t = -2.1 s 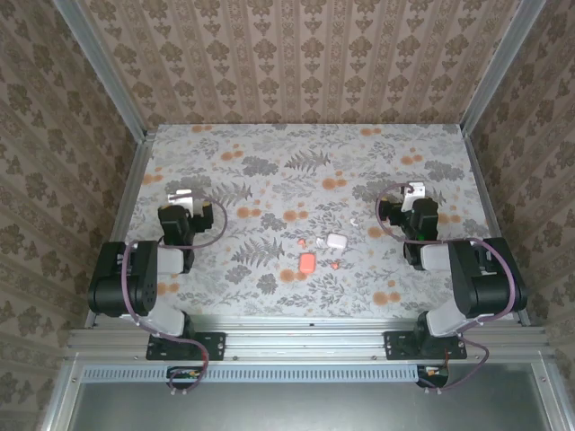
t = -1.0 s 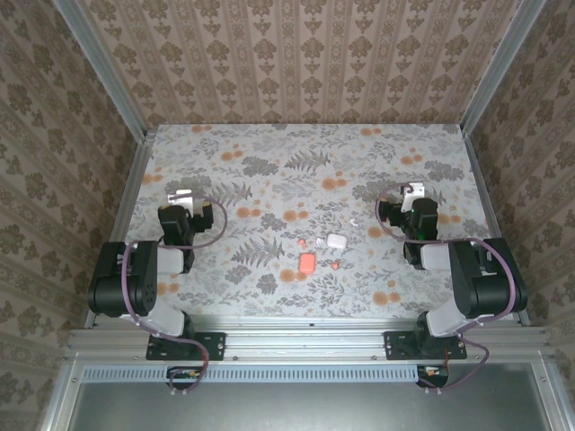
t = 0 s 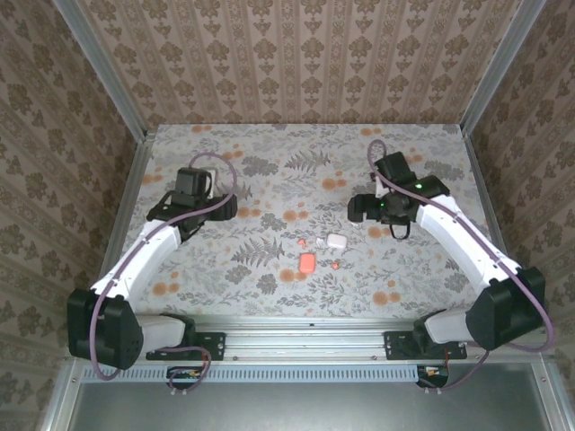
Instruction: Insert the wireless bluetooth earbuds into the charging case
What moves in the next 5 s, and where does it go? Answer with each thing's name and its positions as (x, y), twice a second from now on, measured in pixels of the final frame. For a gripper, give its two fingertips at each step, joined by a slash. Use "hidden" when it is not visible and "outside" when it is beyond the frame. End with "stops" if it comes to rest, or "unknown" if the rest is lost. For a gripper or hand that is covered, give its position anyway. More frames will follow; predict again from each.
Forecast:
white charging case: (337, 241) (337, 241) (337, 241) (338, 241) (338, 241) (340, 243) hidden hidden (303, 196) (296, 198) (295, 198)
robot's left gripper: (204, 203)/(230, 203) (209, 226)/(234, 224) (210, 228)/(234, 225) (210, 230)/(234, 226) (211, 231)/(235, 228) (221, 225)/(243, 223) (252, 210)/(269, 217) (285, 205)/(296, 219) (291, 203)/(300, 216) (293, 199)/(300, 210) (294, 200)/(299, 208)
robot's right gripper: (355, 214)/(385, 216) (329, 237)/(357, 237) (325, 243)/(352, 242) (328, 243)/(352, 243) (329, 242)/(350, 242) (331, 242)/(349, 243) (321, 215)/(336, 219) (309, 200)/(320, 206) (299, 199)/(308, 203) (293, 202)/(301, 206) (291, 201)/(300, 206)

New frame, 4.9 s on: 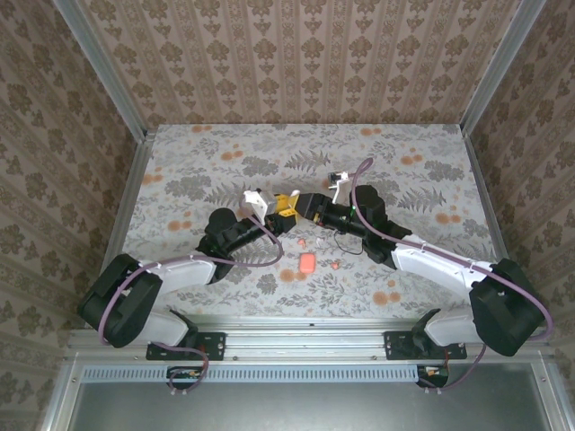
white charging case: (295, 198) (295, 198) (298, 205) (301, 208) (303, 211) (305, 214) (308, 224) (308, 235) (303, 239) (304, 239) (308, 237)
robot's left gripper: (294, 200)/(300, 208) (294, 202)/(298, 207) (297, 208)/(299, 212) (302, 216)/(303, 220) (304, 216)/(304, 220) (305, 217)/(305, 221) (300, 212)/(304, 233) (296, 228)/(298, 249) (300, 238)/(300, 252) (300, 240)/(301, 246) (304, 237)/(304, 243)
robot's right gripper: (292, 201)/(300, 206) (291, 201)/(301, 206) (310, 200)/(322, 190) (315, 221)/(319, 203) (312, 222)/(311, 209) (312, 218)/(311, 213) (319, 225)/(319, 221) (315, 238)/(314, 233) (311, 242)/(310, 237) (310, 244)/(309, 233) (317, 243)/(316, 227)

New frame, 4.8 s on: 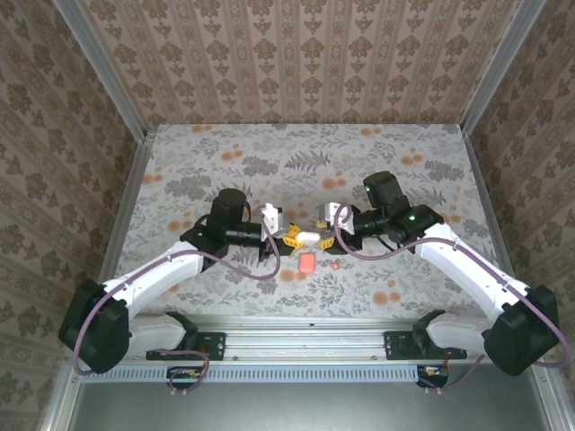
white charging case: (307, 238) (309, 236) (305, 237) (305, 235) (305, 234) (305, 231) (306, 231) (300, 229) (289, 225) (276, 221) (273, 223)
robot's left gripper: (303, 238)/(303, 244) (304, 237)/(304, 242) (303, 233)/(303, 247) (303, 236)/(303, 244) (304, 236)/(304, 242) (303, 235)/(303, 240) (303, 236)/(304, 242) (298, 234)/(299, 239) (286, 229)/(288, 233) (272, 226)/(275, 230) (269, 228)/(272, 232)
robot's right gripper: (318, 245)/(318, 227) (314, 243)/(313, 233) (313, 239)/(312, 235) (312, 238)/(311, 235) (310, 240)/(310, 225) (313, 234)/(313, 220) (314, 222)/(315, 208) (313, 211)/(317, 197) (326, 206)/(335, 198) (326, 217)/(341, 217) (316, 229)/(331, 229)

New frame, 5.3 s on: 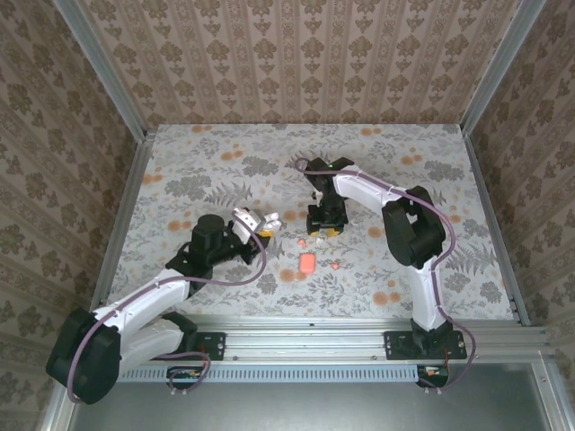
white charging case: (271, 223) (270, 222) (269, 221) (269, 222) (271, 225) (278, 226) (286, 221) (290, 214) stops
robot's left gripper: (267, 229)/(271, 232) (266, 228)/(269, 231) (266, 227)/(269, 231) (266, 227)/(269, 231) (267, 232)/(270, 236) (274, 231)/(277, 235) (285, 224)/(288, 228) (289, 219)/(292, 223) stops
robot's right gripper: (315, 235)/(329, 235) (315, 240)/(327, 239) (315, 240)/(326, 240) (318, 240)/(326, 240) (319, 241)/(326, 241) (314, 223)/(320, 224) (312, 208)/(318, 209) (300, 205)/(306, 205) (288, 208)/(293, 207) stops

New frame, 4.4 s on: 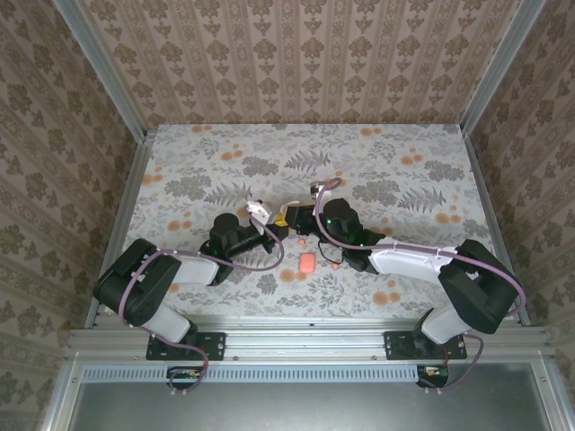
robot's right gripper: (285, 209)/(291, 208) (285, 209)/(291, 208) (285, 209)/(291, 209) (284, 209)/(291, 208) (283, 210)/(291, 209) (284, 210)/(292, 209) (286, 210)/(295, 209) (299, 209)/(308, 207) (302, 217)/(308, 217) (297, 220)/(302, 221) (294, 222)/(298, 222)

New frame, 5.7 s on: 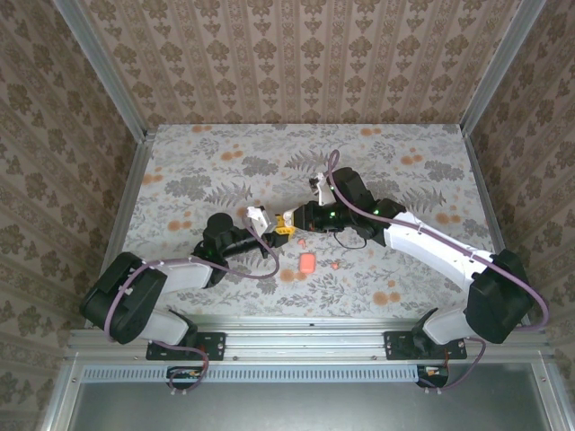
white charging case: (292, 217) (292, 215) (290, 221) (287, 226) (285, 232) (286, 232) (286, 232) (290, 229) (295, 223) (301, 218) (303, 215)
white earbud: (288, 221) (289, 220) (289, 225) (289, 230) (289, 234) (290, 234) (291, 234) (294, 231) (300, 226) (305, 220) (306, 217)
white earbud: hidden hidden hidden hidden (353, 222) (352, 223) (352, 225) (345, 222) (335, 216) (325, 210) (315, 209)
robot's left gripper: (292, 223)/(294, 228) (291, 222)/(294, 227) (286, 225)/(289, 229) (281, 231)/(284, 235) (281, 237)/(283, 241) (282, 237)/(284, 241) (282, 236)/(285, 241) (283, 237)/(285, 241) (290, 233)/(293, 237) (299, 224)/(302, 227) (301, 219)/(304, 222)
robot's right gripper: (292, 221)/(295, 222) (296, 224)/(302, 224) (342, 204)/(350, 200) (350, 220)/(357, 213) (350, 222)/(357, 215) (351, 224)/(358, 217) (353, 225)/(356, 222) (352, 222)/(354, 221) (345, 218)/(347, 217) (328, 212)/(330, 212) (315, 210)/(317, 209)

